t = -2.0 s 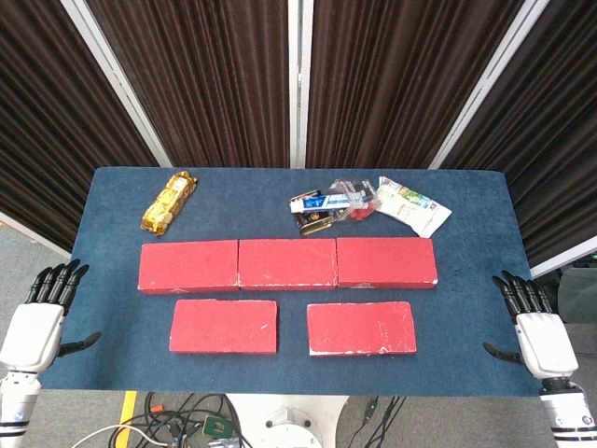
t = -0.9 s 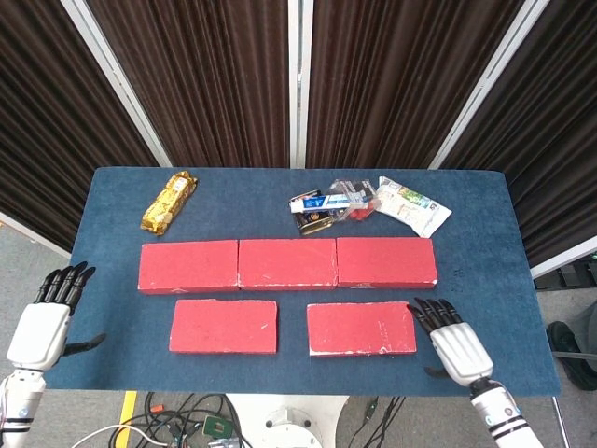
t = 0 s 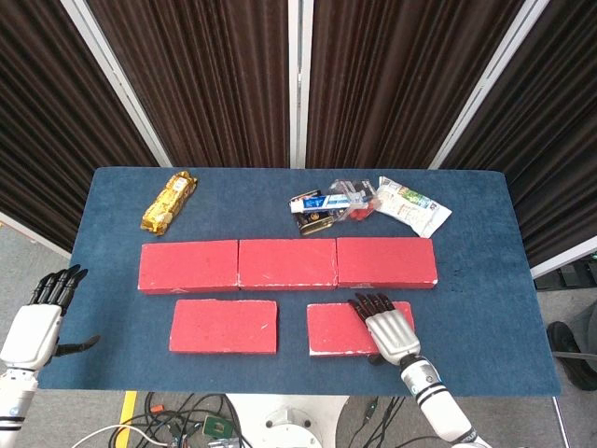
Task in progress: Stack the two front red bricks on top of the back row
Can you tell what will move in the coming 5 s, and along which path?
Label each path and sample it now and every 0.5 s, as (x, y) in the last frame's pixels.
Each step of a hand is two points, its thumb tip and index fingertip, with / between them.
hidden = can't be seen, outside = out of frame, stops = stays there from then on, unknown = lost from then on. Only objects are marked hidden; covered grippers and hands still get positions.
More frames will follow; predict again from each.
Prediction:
red brick with chipped white edges: (361, 329) (360, 327) (360, 326) (361, 322) (347, 295) (327, 263) (322, 257) stops
right robot hand: (368, 358)/(348, 301) (365, 357)/(344, 297) (363, 357)/(340, 297) (363, 353)/(344, 294) (350, 326)/(329, 264) (330, 292)/(309, 233) (322, 284)/(302, 228) (321, 284)/(301, 229) (318, 283)/(299, 229) (318, 284)/(299, 229) (320, 288)/(300, 227)

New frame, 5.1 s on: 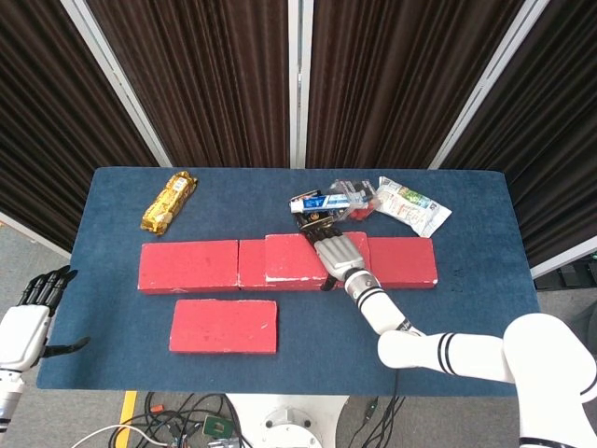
left robot hand: (90, 338)/(77, 271) (93, 339)/(81, 272) (118, 352)/(118, 285) (174, 371)/(189, 305) (220, 369)/(238, 305) (235, 363)/(254, 301) (228, 362)/(247, 299) (226, 359)/(244, 298) (225, 358)/(242, 297) stops
right robot hand: (321, 288)/(300, 227) (319, 287)/(299, 224) (339, 290)/(320, 222) (388, 289)/(381, 217) (410, 291)/(409, 218) (420, 294)/(421, 221) (423, 297)/(425, 223) (425, 298)/(426, 225) (426, 298)/(427, 225) stops

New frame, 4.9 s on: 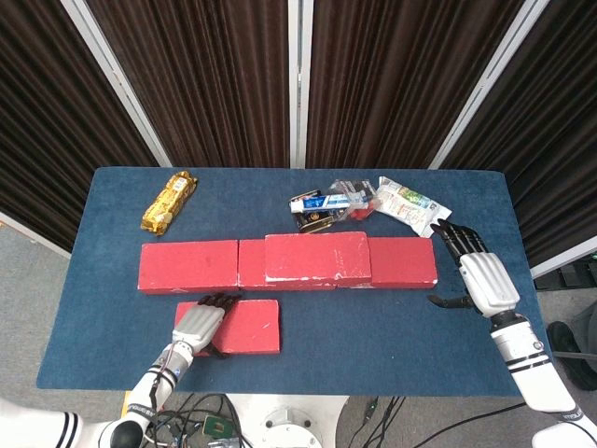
red brick: (227, 328) (215, 321) (203, 285) (206, 268) (208, 266) (207, 263) (209, 262) (211, 262) (214, 262) stops
left robot hand: (227, 357)/(242, 297) (215, 353)/(229, 290) (204, 314)/(212, 253) (210, 295)/(218, 236) (212, 291)/(222, 234) (211, 289)/(222, 232) (213, 287)/(224, 231) (215, 287)/(226, 231) (217, 287)/(229, 231) stops

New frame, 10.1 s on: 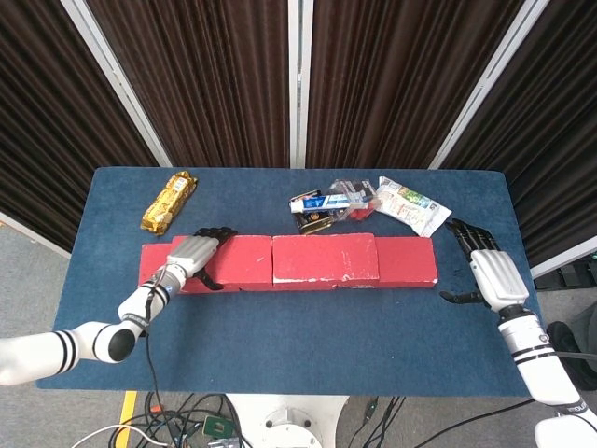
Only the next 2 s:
left robot hand: (223, 287)/(238, 232) (222, 285)/(236, 228) (202, 278)/(210, 216) (146, 286)/(141, 228) (104, 306)/(93, 261)
right robot hand: (439, 293)/(445, 223) (442, 293)/(447, 222) (446, 295)/(452, 225) (464, 307)/(473, 237) (486, 319)/(500, 250)

